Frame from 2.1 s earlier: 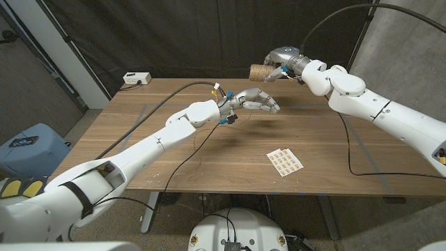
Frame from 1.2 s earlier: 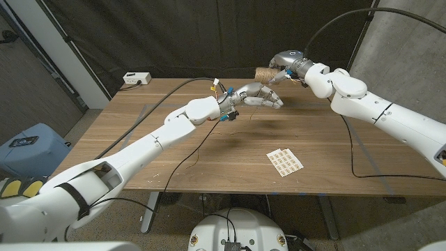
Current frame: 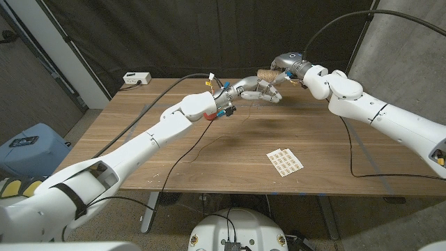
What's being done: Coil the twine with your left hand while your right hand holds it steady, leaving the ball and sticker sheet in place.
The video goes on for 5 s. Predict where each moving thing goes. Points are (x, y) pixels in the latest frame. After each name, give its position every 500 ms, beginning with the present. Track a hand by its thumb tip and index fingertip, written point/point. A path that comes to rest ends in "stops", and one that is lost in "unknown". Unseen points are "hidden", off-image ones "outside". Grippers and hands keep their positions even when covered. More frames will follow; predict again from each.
twine spool: (270, 77) (269, 80) (268, 83) (268, 85) (269, 88) (269, 93) (270, 96) (270, 100) (269, 103) (268, 107) (268, 108)
left hand: (272, 99)/(282, 98) (271, 97)/(282, 96) (271, 95)/(282, 94) (272, 93)/(282, 92) (272, 91)/(282, 90) (272, 88)/(282, 89) (272, 86)/(283, 86) (273, 83)/(284, 83) (273, 81)/(283, 81) (273, 79)/(283, 79) (271, 78)/(281, 78)
right hand: (272, 84)/(271, 70) (272, 87)/(271, 73) (272, 89)/(270, 75) (272, 92)/(271, 78) (272, 95)/(271, 80) (272, 100)/(271, 85) (272, 104)/(271, 89) (272, 107)/(271, 92) (272, 111)/(271, 95) (271, 115)/(270, 99) (271, 116)/(270, 100)

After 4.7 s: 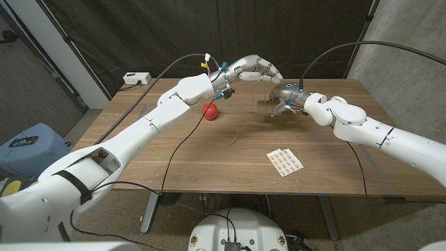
twine spool: (268, 108) (268, 109) (268, 109) (268, 112) (269, 113) (269, 114) (267, 115) (265, 115) (264, 117) (261, 118) (260, 117)
left hand: (272, 79)/(282, 78) (270, 77)/(280, 77) (266, 75)/(277, 75) (264, 72)/(275, 71) (263, 71)/(273, 70) (262, 69)/(272, 68) (261, 68)/(271, 67) (261, 68)/(271, 67) (260, 67)/(270, 66) (258, 67)/(268, 65) (256, 65)/(266, 64)
right hand: (271, 116)/(270, 100) (270, 116)/(270, 100) (271, 117)/(270, 101) (272, 119)/(270, 102) (272, 120)/(270, 103) (272, 121)/(270, 104) (271, 122)/(269, 105) (269, 123)/(267, 106) (267, 124)/(265, 106) (265, 125)/(263, 107) (264, 125)/(261, 106)

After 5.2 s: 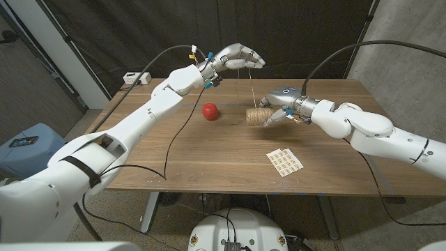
twine spool: (259, 117) (258, 116) (256, 114) (255, 113) (254, 110) (254, 108) (254, 105) (254, 102) (254, 98) (254, 96) (255, 93)
left hand: (255, 65)/(265, 63) (254, 64)/(263, 63) (254, 64)/(263, 62) (254, 65)/(263, 63) (252, 66)/(261, 64) (251, 67)/(260, 65) (250, 69)/(259, 67) (249, 72)/(257, 70) (248, 75)/(256, 73) (248, 77)/(255, 76) (247, 79)/(255, 78)
right hand: (263, 125)/(261, 106) (262, 124)/(259, 105) (260, 122)/(257, 103) (259, 121)/(255, 101) (259, 119)/(254, 98) (258, 117)/(254, 96) (259, 115)/(254, 93) (259, 112)/(254, 90) (259, 109)/(254, 86) (260, 106)/(255, 83) (260, 104)/(255, 80)

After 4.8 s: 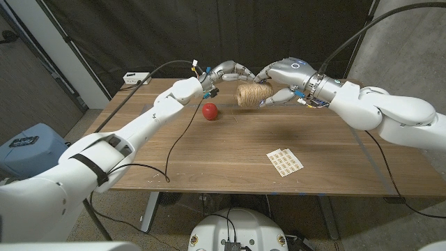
twine spool: (255, 94) (255, 91) (255, 87) (254, 82) (253, 76) (251, 70) (251, 65) (251, 61) (250, 58) (248, 56) (245, 52)
left hand: (247, 78)/(255, 77) (247, 80)/(254, 79) (246, 82)/(254, 80) (246, 83)/(254, 82) (246, 84)/(254, 84) (249, 87)/(257, 85) (250, 89)/(258, 88) (251, 92)/(259, 91) (252, 95)/(260, 93) (251, 97)/(260, 95) (250, 99)/(259, 97)
right hand: (260, 105)/(255, 82) (261, 101)/(255, 78) (261, 97)/(255, 75) (259, 92)/(254, 69) (258, 87)/(253, 63) (255, 81)/(251, 57) (254, 77)/(251, 52) (254, 74)/(251, 48) (253, 71)/(250, 46) (251, 69)/(249, 44) (248, 65)/(246, 40)

